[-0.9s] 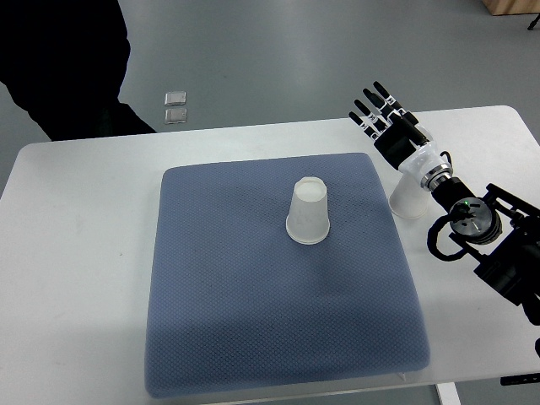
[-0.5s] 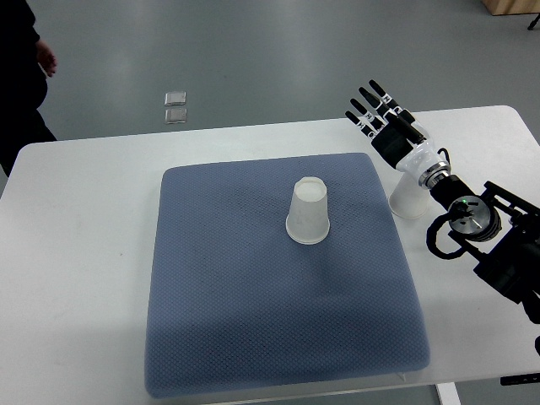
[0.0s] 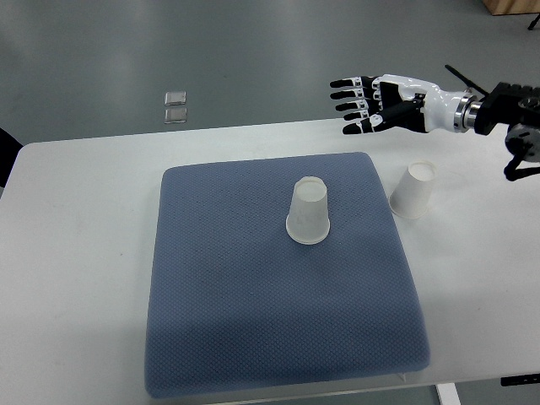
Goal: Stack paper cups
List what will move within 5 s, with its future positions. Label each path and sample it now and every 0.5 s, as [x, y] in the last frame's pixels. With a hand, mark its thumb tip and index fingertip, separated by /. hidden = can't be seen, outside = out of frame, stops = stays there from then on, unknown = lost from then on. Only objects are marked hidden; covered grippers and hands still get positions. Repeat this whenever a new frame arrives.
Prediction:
white paper cup: [413, 191] [413, 191] [413, 191] [413, 191] [413, 191] [413, 191] [413, 184] [416, 147] [420, 110] [417, 73] [352, 94]
black and white robot hand: [344, 130]/[344, 117] [423, 108]/[381, 79] [456, 117]/[402, 81] [457, 148]/[411, 111] [445, 170]/[414, 129] [429, 187]/[403, 144] [424, 189]/[399, 149] [426, 148]/[402, 118] [429, 107]/[406, 87] [426, 68]/[398, 50] [359, 89]/[332, 70]

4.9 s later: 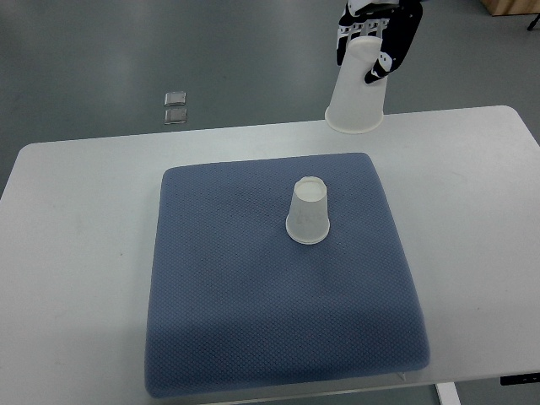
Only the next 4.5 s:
white paper cup: [359, 87] [321, 127] [306, 150] [306, 161] [305, 170] [307, 175] [308, 191] [308, 206] stops
black and white robot hand: [367, 81]/[339, 62] [327, 122]/[300, 104] [312, 146]/[286, 128] [311, 158]/[287, 140] [310, 167]/[287, 149] [310, 173]/[288, 156] [312, 179]/[285, 154] [319, 175]/[287, 143] [345, 127]/[314, 99] [372, 80]/[341, 56]

